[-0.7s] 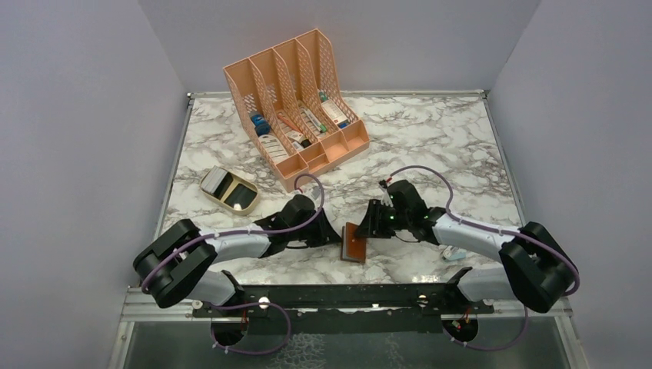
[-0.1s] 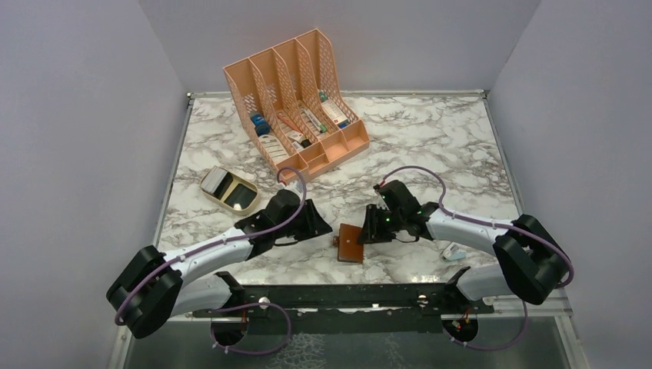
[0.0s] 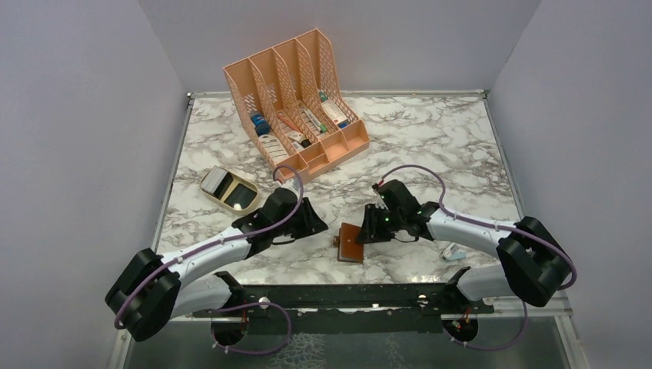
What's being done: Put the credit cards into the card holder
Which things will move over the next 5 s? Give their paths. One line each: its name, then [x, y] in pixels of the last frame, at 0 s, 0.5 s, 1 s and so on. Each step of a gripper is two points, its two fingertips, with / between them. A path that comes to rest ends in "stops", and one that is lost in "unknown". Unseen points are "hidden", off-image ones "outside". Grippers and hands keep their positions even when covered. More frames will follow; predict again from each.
robot's left gripper: [320, 228]/[326, 227] [326, 233]/[333, 232] [331, 242]/[338, 241] [328, 241]/[336, 240] [325, 239]/[331, 238] [326, 239]/[328, 239] [336, 236]/[337, 236] [336, 236]/[338, 236] [331, 229]/[333, 229] [329, 233]/[331, 232] [336, 226]/[337, 225]
robot's right gripper: [357, 240]/[363, 241] [345, 238]/[352, 238] [347, 240]/[355, 240] [348, 240]/[355, 241] [349, 241]/[356, 241] [349, 242]/[356, 242] [348, 243]/[355, 242] [341, 243]/[350, 242] [336, 240]/[345, 239] stops

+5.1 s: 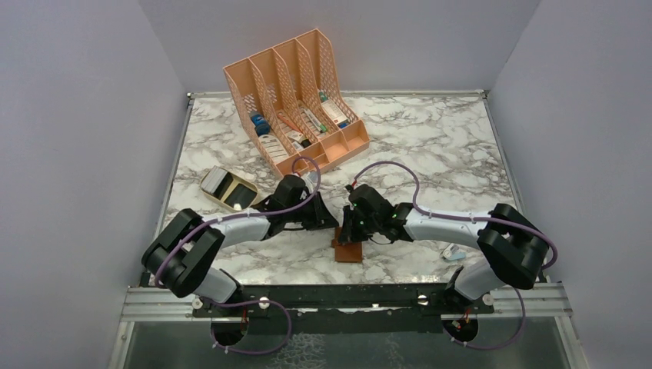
robot's left gripper: [337, 224]/[338, 224] [337, 229]/[339, 228] [337, 229]/[338, 229] [336, 230]/[337, 230] [335, 231]/[336, 231] [334, 231]/[335, 230] [339, 234]/[340, 234] [343, 241]/[343, 241] [344, 241]/[344, 241] [341, 240]/[342, 240] [325, 194]/[338, 195]
robot's right gripper: [339, 239]/[341, 239] [338, 240]/[342, 240] [336, 240]/[338, 240] [342, 240]/[344, 240] [346, 241]/[347, 241] [346, 242]/[348, 242] [346, 242]/[348, 242] [346, 242]/[347, 242] [346, 242]/[347, 242] [345, 242]/[348, 242] [342, 214]/[366, 214]

